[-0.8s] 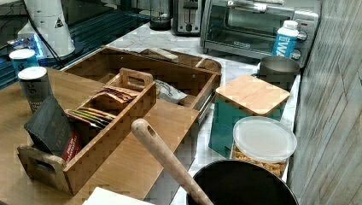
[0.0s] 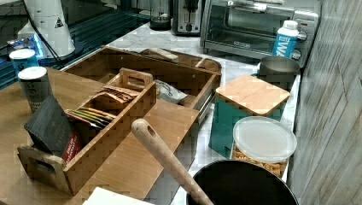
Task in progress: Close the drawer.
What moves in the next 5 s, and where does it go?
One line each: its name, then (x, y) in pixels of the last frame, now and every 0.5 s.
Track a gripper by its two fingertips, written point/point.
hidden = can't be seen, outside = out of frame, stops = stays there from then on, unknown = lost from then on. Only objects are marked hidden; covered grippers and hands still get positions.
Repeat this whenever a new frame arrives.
wooden drawer: (146, 84) (146, 84) (146, 84) (146, 84) (146, 84) (146, 84) (146, 84) (146, 84) (146, 84) (144, 86) (136, 94)
robot gripper: (188, 10)/(192, 10) (187, 18)/(191, 18) (186, 26)/(190, 26) (185, 35)/(189, 35) (185, 44)/(189, 44) (184, 53)/(188, 53) (183, 62)/(188, 62) (181, 64)/(185, 65) (179, 67)/(183, 67) (173, 68)/(178, 68) (162, 71)/(167, 72)

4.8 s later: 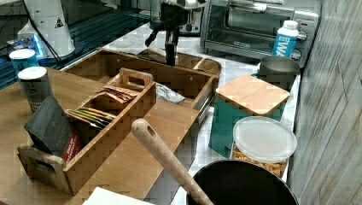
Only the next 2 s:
wooden drawer: (143, 87) (125, 103) (115, 113) hidden hidden
robot gripper: (169, 67)/(173, 68) (153, 77)/(158, 78) (142, 84)/(147, 85) (138, 86)/(143, 87) (135, 88)/(140, 89)

